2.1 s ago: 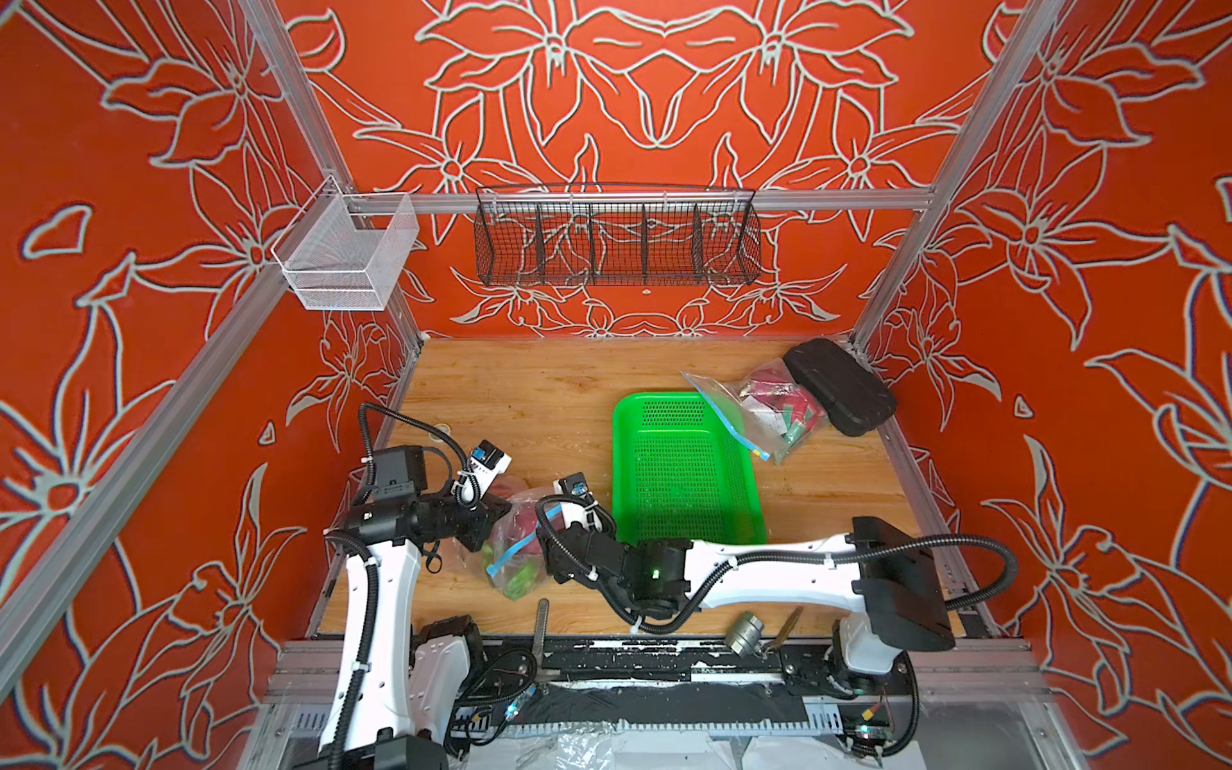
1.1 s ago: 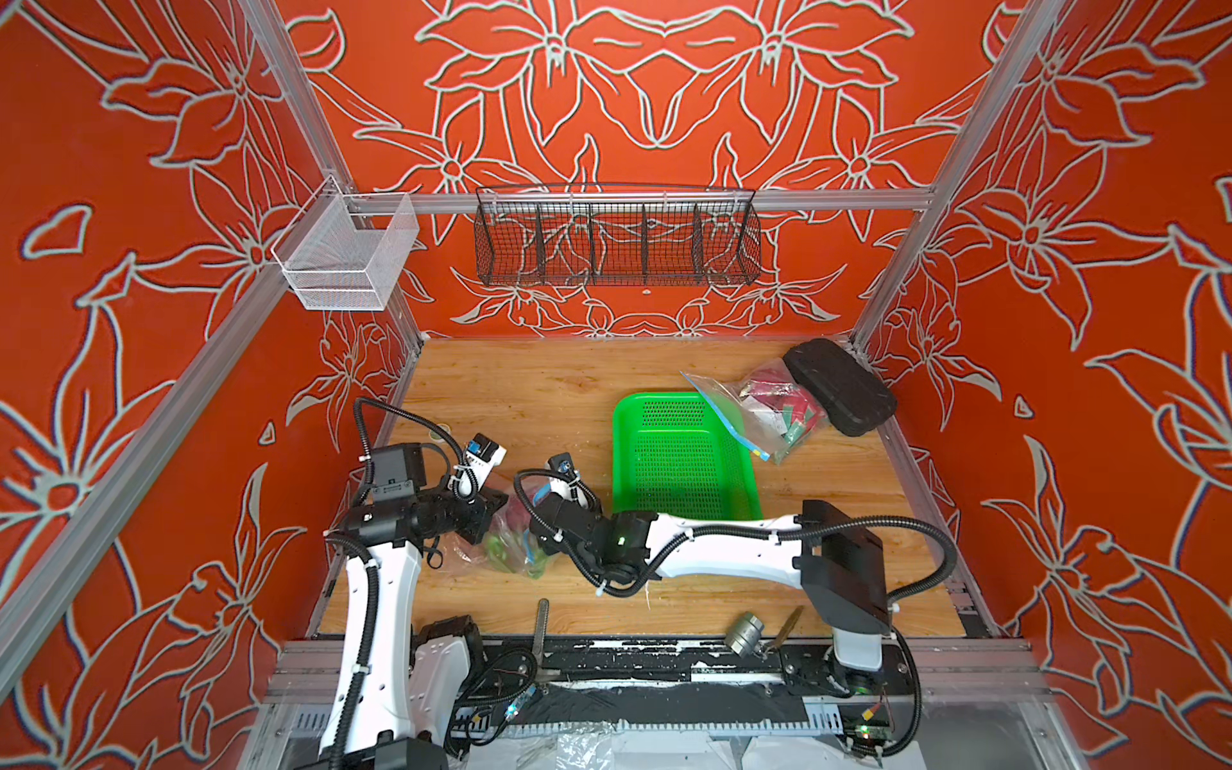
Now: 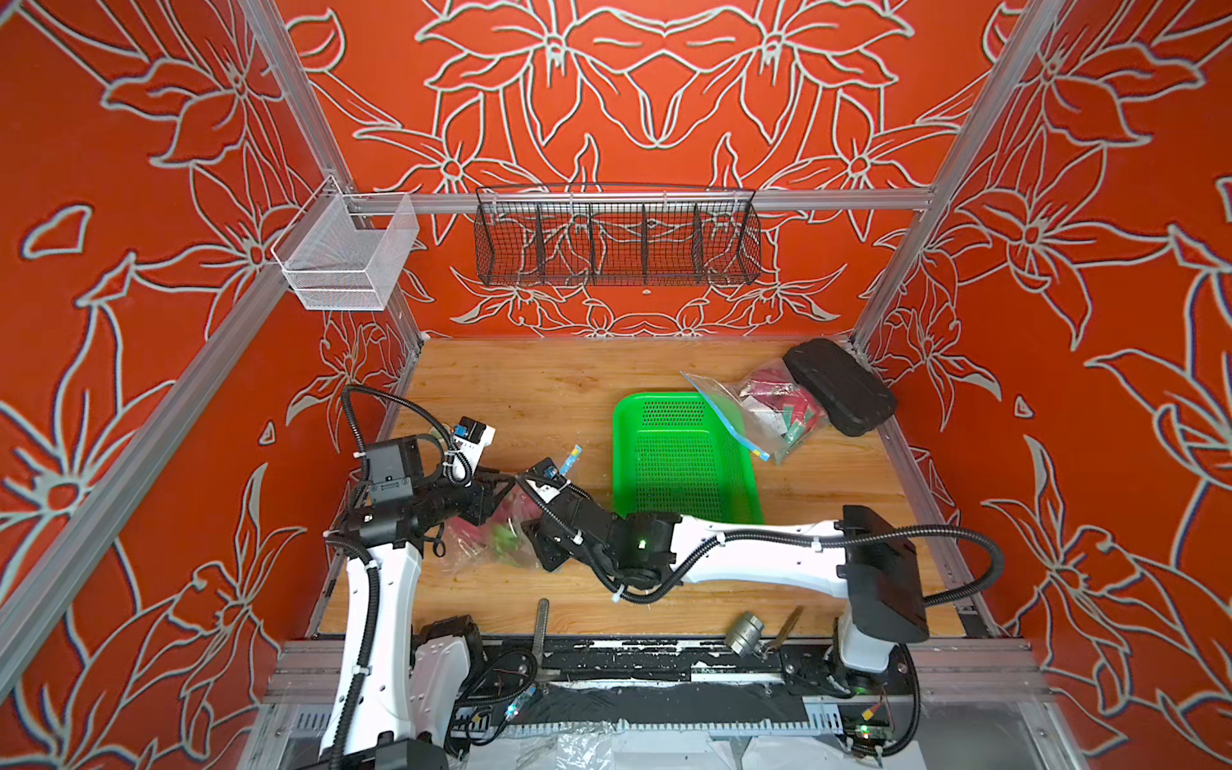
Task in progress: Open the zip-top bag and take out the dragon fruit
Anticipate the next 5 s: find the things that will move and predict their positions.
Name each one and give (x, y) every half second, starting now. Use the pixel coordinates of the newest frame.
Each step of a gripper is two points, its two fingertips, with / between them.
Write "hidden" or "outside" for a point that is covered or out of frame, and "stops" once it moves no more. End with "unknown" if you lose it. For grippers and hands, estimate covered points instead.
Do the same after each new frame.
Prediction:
pink dragon fruit: (475, 531) (481, 533) (483, 523) (484, 513) (485, 505) (485, 506) (485, 508) (489, 524) (489, 520) (488, 526) (487, 532)
left gripper: (516, 477)/(504, 497) (541, 499)/(531, 512) (533, 508)/(523, 522) (524, 518)/(515, 531) (518, 525)/(509, 539) (520, 524)/(510, 537) (520, 524)/(510, 537) (526, 510)/(518, 520) (537, 529)/(529, 537) (531, 521)/(524, 528) (525, 512)/(519, 520)
right gripper: (524, 526)/(539, 556) (556, 543)/(568, 572) (555, 541)/(565, 568) (554, 540)/(562, 563) (550, 538)/(557, 559) (535, 533)/(543, 554) (543, 537)/(549, 560) (541, 522)/(556, 558) (543, 533)/(560, 568) (557, 533)/(556, 571) (571, 533)/(551, 575)

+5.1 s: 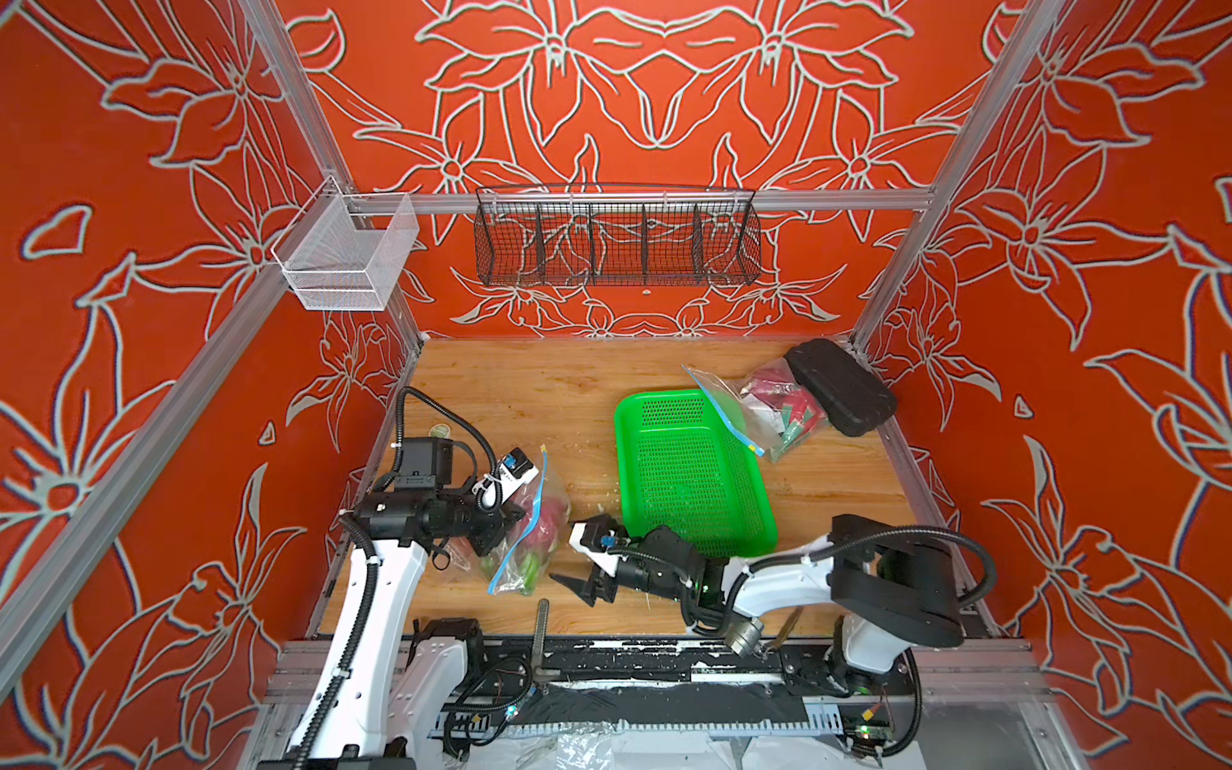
pink dragon fruit: (533, 537) (526, 536) (520, 535) (520, 532) (520, 529) (521, 525) (517, 516) (525, 509) (540, 509) (541, 513) (546, 523)
pink dragon fruit: (487, 533) (485, 534) (483, 535) (486, 535) (490, 535) (492, 532) (488, 526) (493, 524) (504, 525) (503, 524) (513, 518)
left gripper: (524, 510)/(518, 518) (524, 514)/(518, 522) (524, 518)/(518, 526) (512, 512)/(507, 520) (501, 507)/(495, 514) (498, 496)/(492, 503) (503, 497)/(497, 505) (494, 497)/(489, 504) (483, 484)/(479, 492) (507, 476)/(502, 483) (525, 490)/(519, 497)
right gripper: (574, 533)/(551, 576) (552, 526)/(537, 563) (529, 520)/(524, 551) (537, 521)/(535, 542) (544, 523)/(546, 533) (548, 525)/(552, 532) (522, 515)/(525, 523) (536, 515)/(539, 524) (596, 527)/(592, 544) (589, 503)/(579, 533) (561, 494)/(563, 531)

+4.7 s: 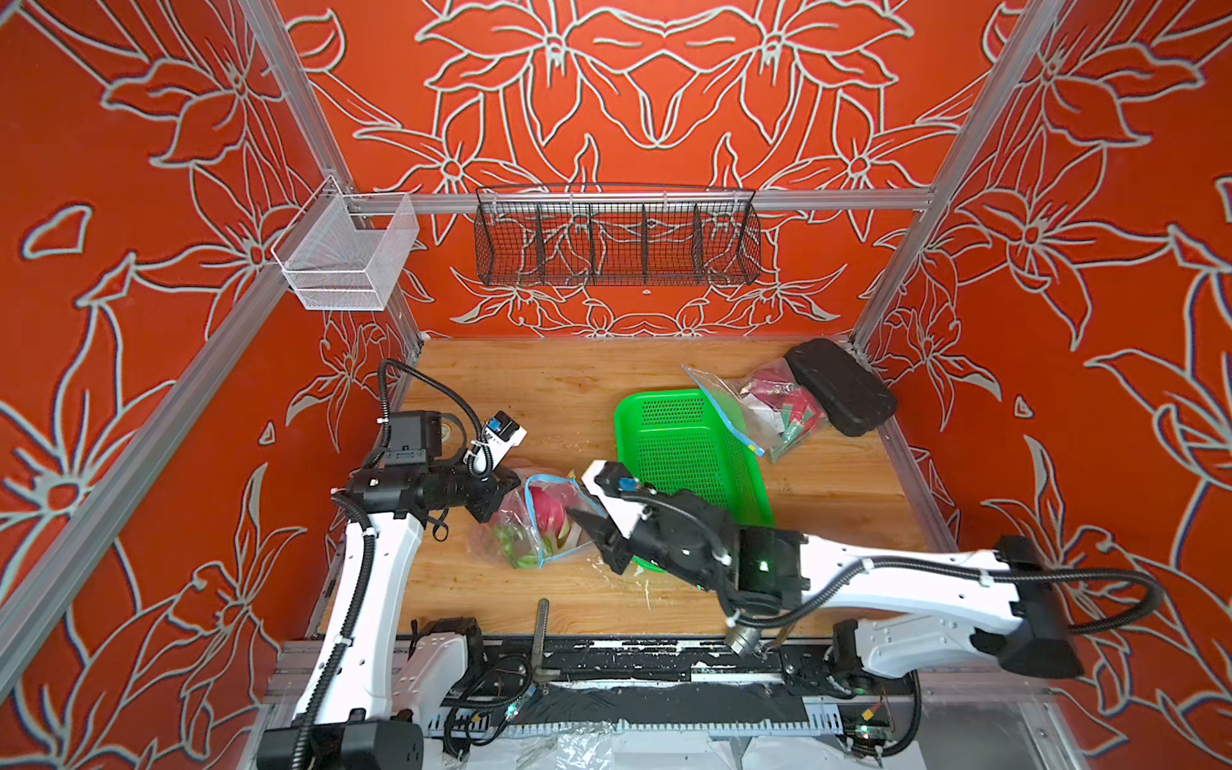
clear zip-top bag with blue seal: (527, 522) (532, 531) (529, 536) (520, 522) (516, 507) (521, 500) (532, 500) (539, 499) (541, 492) (543, 486) (551, 488)
pink dragon fruit: (543, 516) (547, 527) (543, 531) (531, 519) (528, 502) (532, 497) (547, 505) (557, 507) (563, 515) (584, 516) (626, 483)
pink dragon fruit: (504, 526) (518, 515) (526, 505) (510, 491) (490, 482) (494, 475) (510, 469) (521, 463) (526, 454) (532, 447) (541, 450)
left gripper: (518, 477)/(512, 485) (529, 496)/(523, 503) (536, 510)/(530, 518) (517, 505)/(511, 514) (491, 502)/(486, 512) (486, 507)/(480, 517) (488, 498)/(482, 507) (502, 491)/(496, 501) (511, 481)/(505, 491) (509, 470)/(503, 480) (505, 471)/(498, 481)
right gripper: (572, 483)/(568, 514) (555, 500)/(560, 540) (545, 527)/(551, 557) (531, 529)/(538, 553) (521, 514)/(531, 538) (532, 507)/(543, 532) (562, 514)/(566, 537) (577, 519)/(574, 538) (588, 530)/(583, 546) (613, 535)/(607, 549) (650, 504)/(644, 517)

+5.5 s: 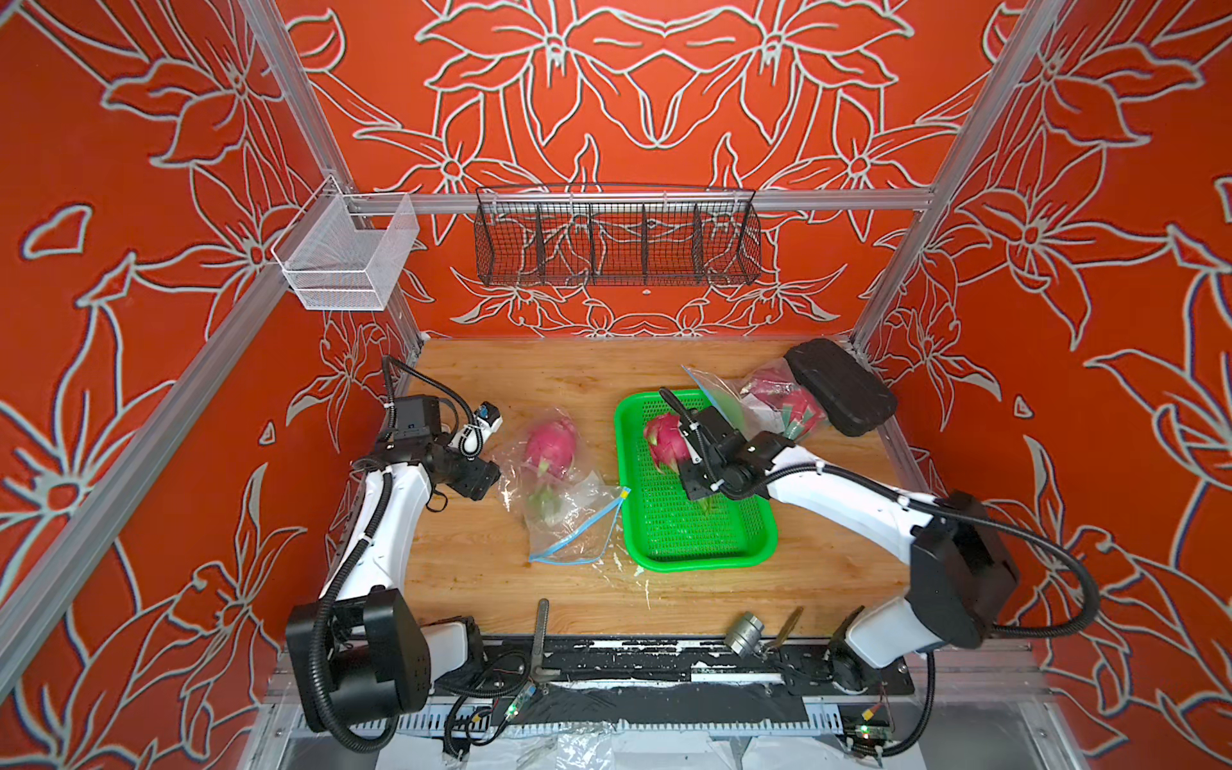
clear zip-top bag with blue seal: (558, 491) (558, 491) (558, 491) (554, 477) (545, 465) (538, 472) (533, 485) (532, 493) (537, 495) (543, 496) (550, 491)
pink dragon fruit: (672, 447) (701, 458) stops
pink dragon fruit: (551, 452) (551, 452) (551, 452) (549, 443) (537, 432) (537, 448) (540, 471) (543, 484) (548, 481) (553, 477) (555, 471)
left gripper: (500, 472)/(493, 483) (512, 433)/(506, 443) (518, 464)/(510, 474) (512, 468)/(506, 477) (506, 461)/(500, 471) (501, 459)/(495, 468) (497, 457)/(491, 467) (496, 459)/(489, 469) (497, 466)/(491, 478) (499, 473)/(492, 487) (501, 480)/(494, 494)
right gripper: (689, 472)/(683, 483) (660, 485)/(653, 508) (579, 562)/(587, 581) (552, 512)/(556, 531) (536, 490)/(534, 510) (543, 492)/(539, 509) (556, 501)/(551, 513) (560, 509)/(556, 520) (551, 516)/(550, 530) (542, 523)/(544, 541) (538, 521)/(541, 540)

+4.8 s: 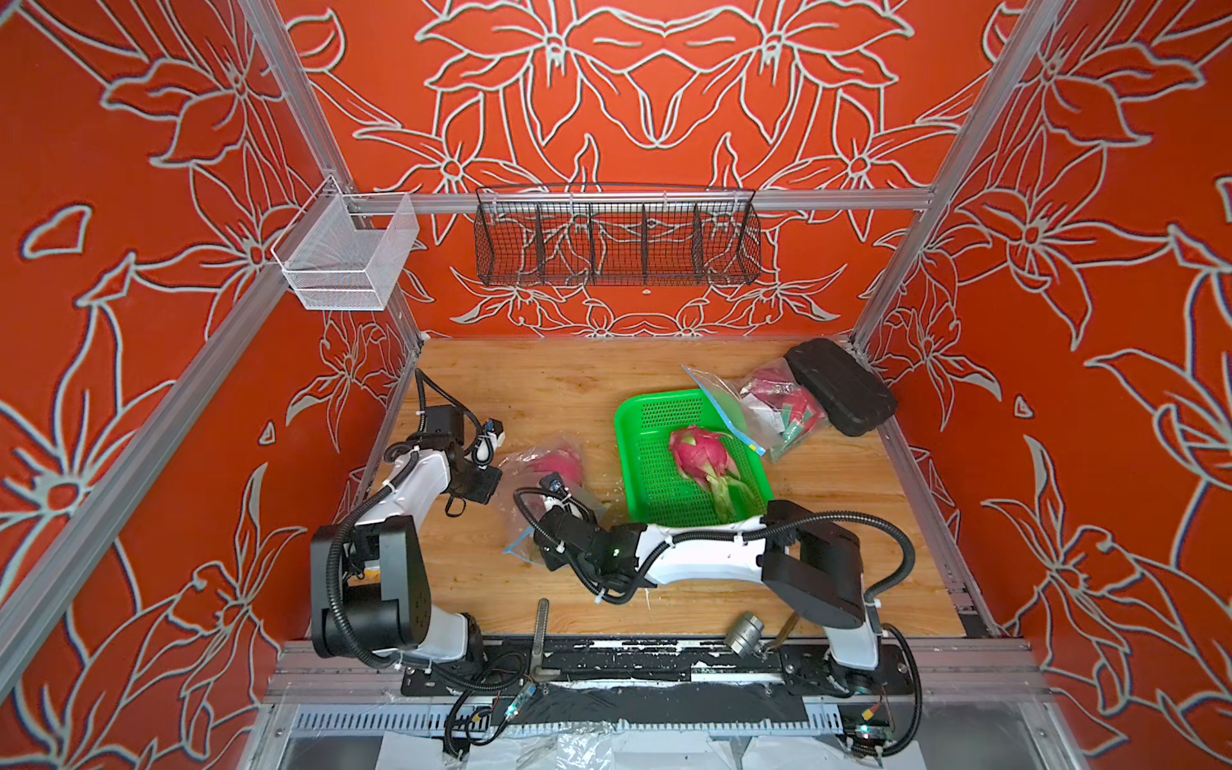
clear zip-top bag with blue seal: (547, 497) (554, 483) (538, 486) (532, 490) (536, 497) (536, 487) (522, 469) stops
pink dragon fruit: (705, 460) (705, 460) (705, 460) (705, 460) (705, 460) (705, 460) (705, 460) (706, 458) (688, 446) (671, 437) (664, 437)
pink dragon fruit: (556, 475) (552, 464) (541, 467) (534, 491) (534, 522) (536, 528) (571, 508) (641, 458) (639, 435) (620, 425) (616, 422)
green plastic basket: (697, 477) (697, 477) (697, 477) (697, 477) (697, 477) (697, 477) (697, 477) (697, 477) (680, 469) (663, 460) (656, 456)
left gripper: (500, 477)/(493, 493) (502, 483)/(495, 497) (492, 478)/(484, 492) (493, 466)/(486, 479) (500, 456)/(493, 469) (501, 454)/(494, 466) (484, 423)/(478, 439) (483, 388)/(474, 415) (499, 417)/(486, 447) (513, 449)/(497, 479) (514, 449)/(499, 479)
right gripper: (537, 527)/(541, 547) (539, 510)/(541, 529) (551, 511)/(553, 527) (557, 517)/(557, 528) (565, 536)/(563, 546) (578, 540)/(575, 549) (613, 530)/(611, 538) (669, 487)/(665, 498) (656, 463)/(651, 476) (658, 441)/(654, 460) (713, 431)/(714, 455)

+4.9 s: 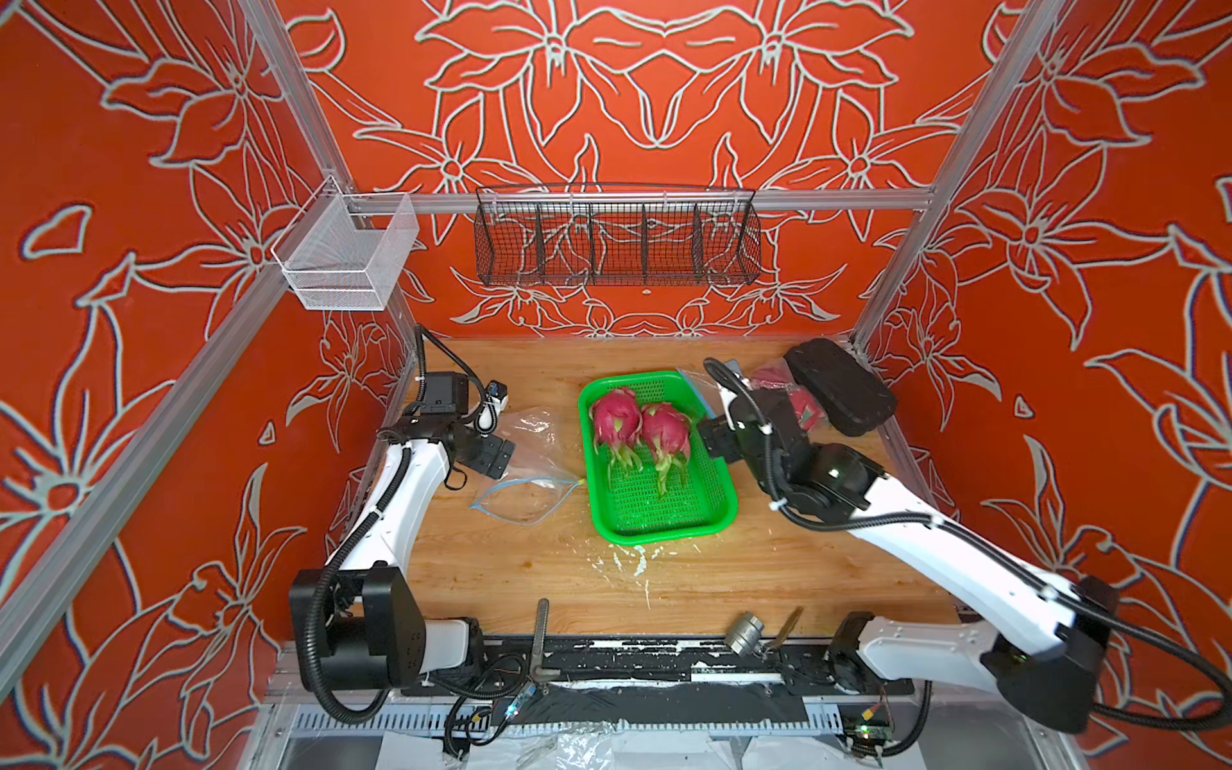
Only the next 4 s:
clear zip-top bag with blue seal: (524, 468) (524, 468) (524, 468) (524, 468) (524, 468) (510, 466) (477, 447) (472, 443) (490, 428)
clear zip-top bag of pink fruit: (762, 410) (762, 410) (762, 405) (774, 398) (774, 381) (691, 420) (475, 454) (508, 474) (572, 446)
left gripper: (514, 449)/(499, 479) (514, 449)/(499, 479) (514, 449)/(499, 480) (517, 451)/(501, 482) (524, 458)/(508, 487) (522, 464)/(508, 487) (431, 416)/(427, 445) (451, 419)/(447, 454) (490, 431)/(475, 466)
right gripper: (706, 420)/(706, 445) (732, 465)/(736, 486) (722, 443)/(731, 461) (739, 402)/(746, 414) (797, 360)/(795, 373) (689, 358)/(691, 370) (506, 408)/(508, 418) (548, 415)/(548, 425) (586, 404)/(588, 413)

